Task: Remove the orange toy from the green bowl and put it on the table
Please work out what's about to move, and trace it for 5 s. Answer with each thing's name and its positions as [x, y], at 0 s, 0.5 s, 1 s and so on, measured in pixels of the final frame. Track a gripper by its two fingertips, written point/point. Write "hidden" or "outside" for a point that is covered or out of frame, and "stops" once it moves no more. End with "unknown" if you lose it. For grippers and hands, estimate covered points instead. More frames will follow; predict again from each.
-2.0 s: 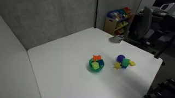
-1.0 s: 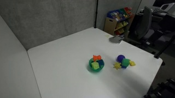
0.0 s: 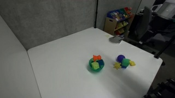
gripper: [143, 43]/[138, 47] [132, 45]/[126, 49] [122, 49]/[116, 53] [115, 48]/[110, 53] [115, 49]/[110, 54] [111, 50]/[107, 55] [106, 52]/[103, 58] [103, 54]/[100, 59] [100, 55]/[97, 60] [98, 56]/[96, 60] [97, 56]/[96, 59]

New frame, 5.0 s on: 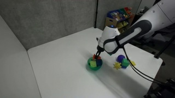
orange toy: [97, 57] [96, 54] [102, 51] [111, 52] [118, 59] [125, 66] [130, 70] [134, 73] [136, 75] [137, 78] [137, 79]
gripper: [97, 56]/[96, 59] [96, 54]/[95, 56] [101, 49]/[100, 51] [113, 51]/[112, 53] [119, 58]/[118, 60] [125, 65]/[124, 67] [131, 69]/[131, 71] [135, 72]/[135, 75] [136, 71]/[136, 76] [131, 65]/[132, 73] [124, 58]/[124, 65]

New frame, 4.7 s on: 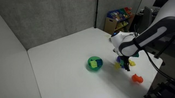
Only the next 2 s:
gripper: [129, 63]/[129, 70] [122, 55]/[121, 62] [121, 47]/[117, 52] [130, 38]/[125, 43] [140, 30]/[133, 33]

